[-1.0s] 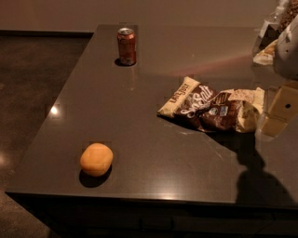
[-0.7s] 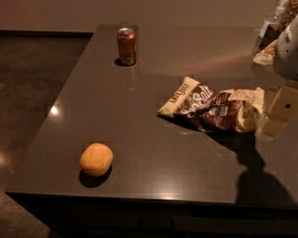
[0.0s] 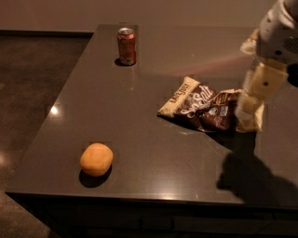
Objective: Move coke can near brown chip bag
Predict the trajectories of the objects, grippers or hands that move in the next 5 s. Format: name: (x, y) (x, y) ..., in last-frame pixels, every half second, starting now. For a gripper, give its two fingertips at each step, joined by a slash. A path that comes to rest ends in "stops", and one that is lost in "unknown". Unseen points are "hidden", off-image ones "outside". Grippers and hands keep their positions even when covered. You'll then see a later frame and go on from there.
robot gripper: (241, 116)/(241, 49) (208, 93)/(219, 40) (183, 79)/(200, 40) (160, 70)/(180, 37) (137, 63)/(159, 33) (123, 60)/(143, 31) (115, 57)/(133, 30) (112, 53)/(129, 28) (109, 50)/(126, 27) (115, 47)/(127, 32) (120, 43)/(130, 33)

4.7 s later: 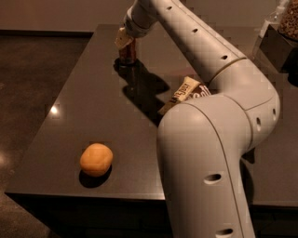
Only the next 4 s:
red coke can: (127, 46) (130, 43) (136, 41) (148, 50) (157, 60) (164, 66) (166, 69) (167, 69) (168, 71)
robot gripper: (118, 46)/(128, 35) (121, 42)/(131, 32) (127, 41)/(137, 30) (140, 50)/(150, 38) (150, 60)/(159, 48) (157, 67)/(165, 54) (159, 70)/(168, 57) (157, 72)/(168, 55) (150, 77)/(166, 48)

